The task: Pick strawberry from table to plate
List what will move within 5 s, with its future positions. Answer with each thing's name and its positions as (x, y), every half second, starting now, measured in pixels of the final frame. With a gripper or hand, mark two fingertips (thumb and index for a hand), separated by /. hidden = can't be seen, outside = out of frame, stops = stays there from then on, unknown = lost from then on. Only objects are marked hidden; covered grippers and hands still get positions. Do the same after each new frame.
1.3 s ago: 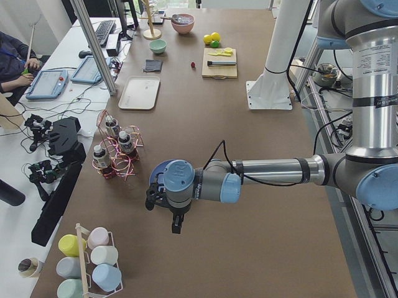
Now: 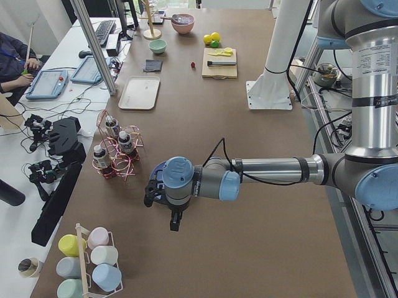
blue plate: (172, 180) (172, 180) (172, 180) (172, 180) (172, 180) (172, 180) (172, 180) (172, 180) (174, 175) (175, 169) (177, 160)
robot's left gripper: (176, 226)/(181, 203) (174, 220)/(180, 198) (166, 216)/(173, 194) (149, 200)/(159, 179) (146, 201)/(155, 181) (151, 203)/(158, 185) (156, 206)/(162, 190) (162, 205)/(166, 196) (165, 204)/(168, 197) (167, 200)/(168, 197) (168, 182)/(168, 182)
robot's right gripper: (196, 6)/(194, 0) (196, 5)/(194, 0) (194, 5)/outside (186, 1)/outside (184, 3)/outside (183, 14)/(180, 9) (182, 18)/(180, 13) stops

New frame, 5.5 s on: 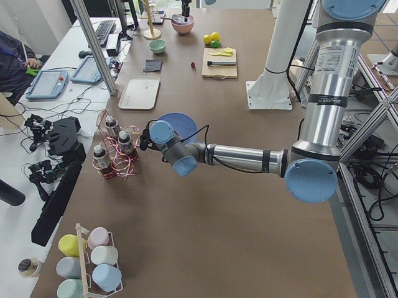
blue plate: (177, 129) (179, 108) (184, 94) (190, 92) stops
robot's left gripper: (169, 153)/(170, 152) (175, 123)/(175, 123) (182, 106)/(182, 106) (189, 105)/(189, 105) (190, 105)/(190, 104) (180, 115)/(182, 102) (166, 145)/(171, 129) (156, 171)/(164, 153) (155, 174)/(164, 156) stops
robot's right gripper: (182, 19)/(180, 13) (182, 19)/(180, 14) (182, 22)/(180, 17) (181, 25)/(180, 19) (182, 26)/(180, 21) (181, 34)/(180, 28) (185, 52)/(185, 45) (188, 61)/(189, 54) (189, 65)/(189, 58) (189, 66)/(189, 61) (188, 66)/(188, 64)

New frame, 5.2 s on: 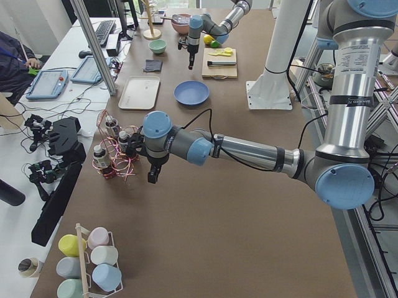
small red strawberry: (190, 68) (190, 72) (191, 82) (192, 87) (192, 91) stops
robot's left gripper: (155, 180)/(162, 161) (152, 197)/(158, 175) (155, 204)/(161, 181) (156, 204)/(162, 182) (156, 205)/(162, 183) (156, 205)/(162, 183) (157, 206)/(163, 183) (160, 208)/(165, 186) (161, 209)/(166, 186) (162, 209)/(167, 187) (166, 214)/(171, 191)
robot's right gripper: (187, 67)/(187, 65) (186, 72)/(187, 69) (188, 82)/(188, 80) (189, 89)/(190, 86) (189, 93)/(190, 90) (189, 93)/(189, 90) (187, 93)/(188, 89) (175, 78)/(176, 71) (166, 44)/(166, 38) (172, 15)/(170, 9) (185, 2)/outside

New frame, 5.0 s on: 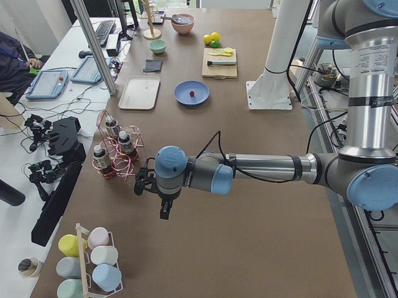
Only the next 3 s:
human hand on the left: outside outside (22, 65)/(24, 68) (27, 75)/(30, 77) (29, 75)/(33, 77) (30, 71)/(34, 74) (31, 70)/(35, 73)
robot's left gripper: (165, 214)/(171, 191) (171, 223)/(175, 200) (176, 231)/(178, 207) (177, 233)/(179, 209) (178, 233)/(179, 209) (180, 234)/(181, 210) (181, 235)/(182, 211)

